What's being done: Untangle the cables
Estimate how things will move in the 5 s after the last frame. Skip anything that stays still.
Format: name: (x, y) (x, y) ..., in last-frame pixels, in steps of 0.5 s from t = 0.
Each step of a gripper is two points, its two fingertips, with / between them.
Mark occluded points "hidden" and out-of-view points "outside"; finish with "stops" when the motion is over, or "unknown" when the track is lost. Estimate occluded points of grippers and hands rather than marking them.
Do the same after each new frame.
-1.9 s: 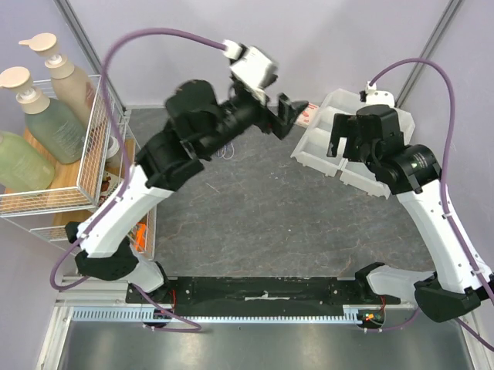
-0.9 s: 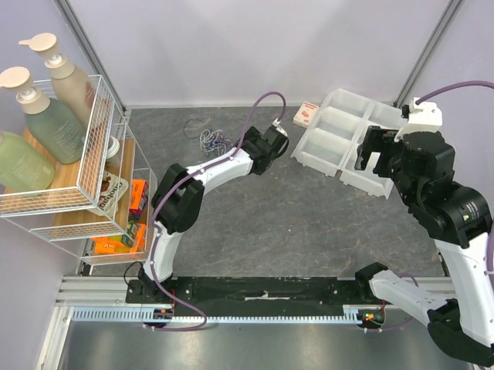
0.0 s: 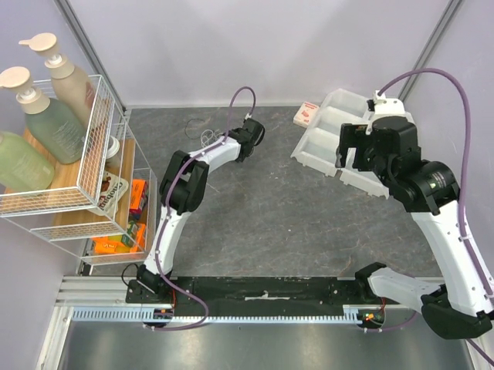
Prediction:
thin black cable: (199, 129) (277, 206) (285, 225) (284, 219) (284, 214) (298, 177) (312, 156) (326, 135) (324, 118) (328, 112) (341, 110)
thin white cable: (215, 143) (269, 213) (263, 245) (264, 248) (265, 251) (267, 247) (271, 234) (275, 220) (273, 217) (272, 216) (270, 214)
thin blue cable: hidden (266, 209) (254, 241) (256, 244) (257, 247) (262, 245) (273, 229) (285, 212) (283, 210) (281, 210) (277, 209)
thin purple cable: hidden (269, 212) (260, 241) (262, 244) (263, 247) (269, 245) (279, 230) (290, 214) (288, 212) (286, 212) (284, 211)
robot's left gripper: (223, 154)/(223, 154) (261, 210)/(261, 210) (256, 217)/(268, 225) (267, 223)/(280, 230) (265, 227)/(275, 232) (269, 230)/(273, 231) (269, 229)/(271, 231) (268, 180)/(282, 193) (294, 163)/(310, 180) (287, 162)/(301, 174) (289, 172)/(293, 176)
robot's right gripper: (339, 150)/(372, 150) (314, 182)/(340, 184) (294, 208)/(315, 207) (296, 222)/(314, 220) (296, 206)/(296, 206) (345, 117)/(345, 117) (442, 36)/(442, 36) (356, 68)/(356, 68) (351, 66)/(351, 66) (350, 65)/(350, 65) (378, 12)/(378, 12)

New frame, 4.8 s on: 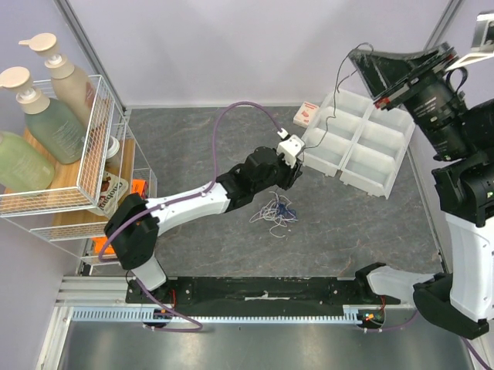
thin black cable: (334, 106) (355, 119) (376, 131) (427, 135) (476, 194) (420, 211) (380, 196) (362, 203) (349, 207) (345, 207) (327, 202)
thin white cable: (272, 215) (265, 212) (258, 208) (249, 207) (242, 207) stops
thin blue cable: (281, 210) (268, 208) (254, 207) (248, 208) (243, 209) stops
thin purple cable: (286, 212) (279, 210) (273, 208) (267, 210) (262, 211) stops
robot's left gripper: (294, 165)/(301, 171) (278, 180)/(279, 181) (248, 197)/(248, 197) (237, 197)/(237, 197) (230, 194)/(231, 194) (230, 177)/(240, 181) (242, 162)/(253, 169) (289, 162)/(296, 178) (329, 158)/(330, 177) (333, 158)/(333, 158) (288, 134)/(288, 134)
robot's right gripper: (355, 49)/(355, 49) outside outside outside outside (434, 37)/(434, 37) (409, 97)/(409, 97) (323, 105)/(323, 105) (311, 107)/(311, 107) (306, 113)/(317, 109) (303, 173)/(329, 163)

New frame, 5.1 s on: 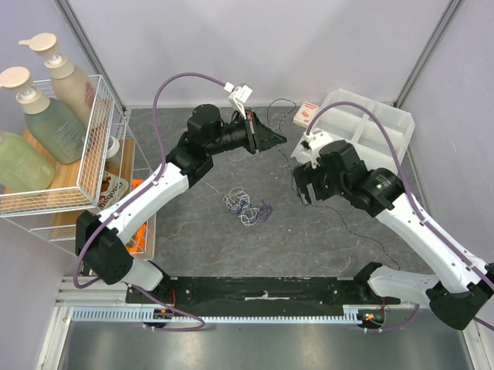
thin black cable: (320, 200) (313, 199) (288, 140) (291, 142) (285, 148) (290, 149) (297, 149) (300, 169) (294, 158) (295, 160) (268, 156)
robot's left gripper: (286, 138)/(286, 138) (279, 140)/(279, 140) (272, 145)/(272, 145) (266, 156)/(271, 157) (237, 151)/(250, 155) (234, 163)/(249, 162) (269, 137)/(283, 152) (292, 129)/(307, 149) (298, 140)/(310, 162) (313, 140)/(313, 140) (276, 131)/(276, 131)
robot's right gripper: (298, 192)/(322, 181) (304, 211)/(315, 205) (293, 125)/(293, 125) (300, 129)/(300, 129) (311, 135)/(311, 135) (337, 119)/(337, 119) (312, 130)/(312, 130) (297, 130)/(297, 130) (296, 127)/(296, 127) (293, 119)/(293, 119) (299, 155)/(326, 144)

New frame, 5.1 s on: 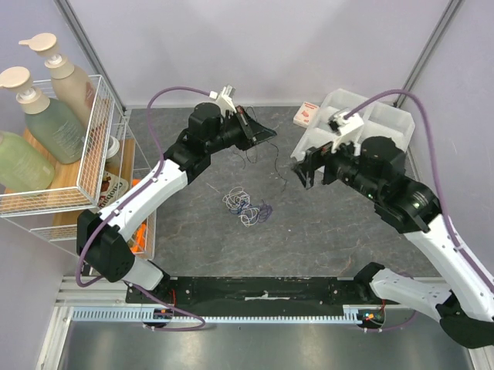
thin black cable: (263, 155) (268, 166) (260, 174) (256, 176) (258, 174) (275, 166) (316, 141) (318, 142) (322, 151) stops
robot's left gripper: (276, 133)/(276, 133) (276, 138)/(276, 138) (271, 138)/(271, 138) (269, 141)/(273, 130) (255, 155)/(264, 133) (246, 147)/(257, 130) (240, 147)/(253, 145) (233, 160)/(246, 165) (234, 161)/(248, 168) (230, 163)/(246, 172) (230, 168)/(246, 181)
robot's right gripper: (290, 164)/(315, 150) (258, 181)/(273, 164) (250, 177)/(267, 160) (255, 166)/(255, 166) (263, 164)/(263, 164) (282, 163)/(282, 163) (325, 115)/(325, 115) (324, 115)/(324, 115) (331, 151)/(331, 151) (319, 152)/(319, 152) (327, 155)/(327, 155)

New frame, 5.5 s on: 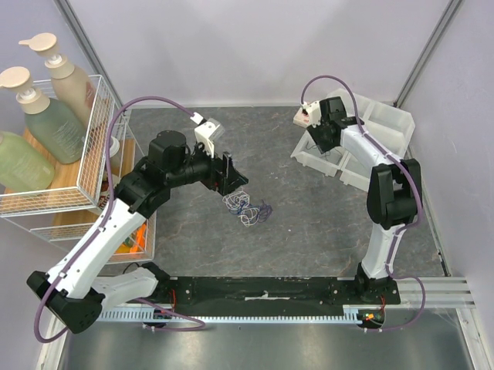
thin purple cable: (262, 211) (262, 211) (262, 211) (262, 211) (262, 211) (262, 211) (265, 209) (276, 176) stops
robot's left gripper: (230, 167)/(247, 179) (233, 168)/(249, 179) (234, 177)/(246, 183) (238, 204)/(249, 206) (253, 201)/(262, 201) (248, 213)/(256, 213) (245, 217)/(251, 217) (248, 206)/(252, 207) (263, 171)/(271, 176) (272, 172)/(275, 174) (277, 174)/(278, 175)
robot's right gripper: (321, 150)/(329, 145) (319, 144)/(336, 136) (254, 190)/(265, 184) (265, 205)/(273, 201) (264, 207)/(271, 202) (265, 210)/(272, 206) (267, 209)/(267, 209) (283, 174)/(283, 174) (284, 177)/(284, 177) (282, 175)/(282, 175) (280, 175)/(280, 175)

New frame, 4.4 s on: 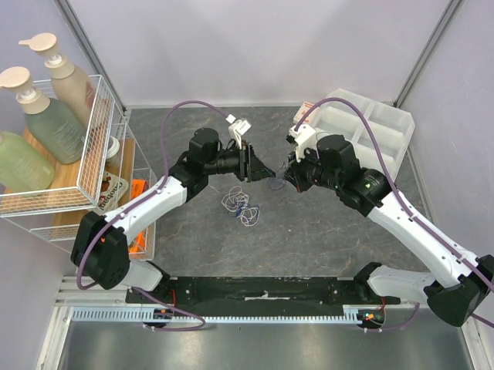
thin purple cable: (278, 180) (276, 179) (274, 177) (274, 171) (276, 168) (277, 169) (277, 169) (270, 164) (271, 169) stops
robot's left gripper: (271, 172)/(275, 174) (276, 174)/(278, 175) (275, 171)/(275, 171) (276, 162)/(276, 162) (278, 163)/(278, 163) (278, 164)/(278, 164) (278, 163)/(278, 163) (267, 159)/(267, 159) stops
robot's right gripper: (282, 175)/(282, 175) (280, 176)/(280, 176) (283, 176)/(287, 173) (290, 175)/(303, 167) (278, 162)/(290, 154) (284, 153)/(293, 148) (301, 150)/(304, 149) (337, 159)/(349, 158) (282, 158)/(293, 148) (276, 161)/(284, 153) (281, 155)/(281, 155)

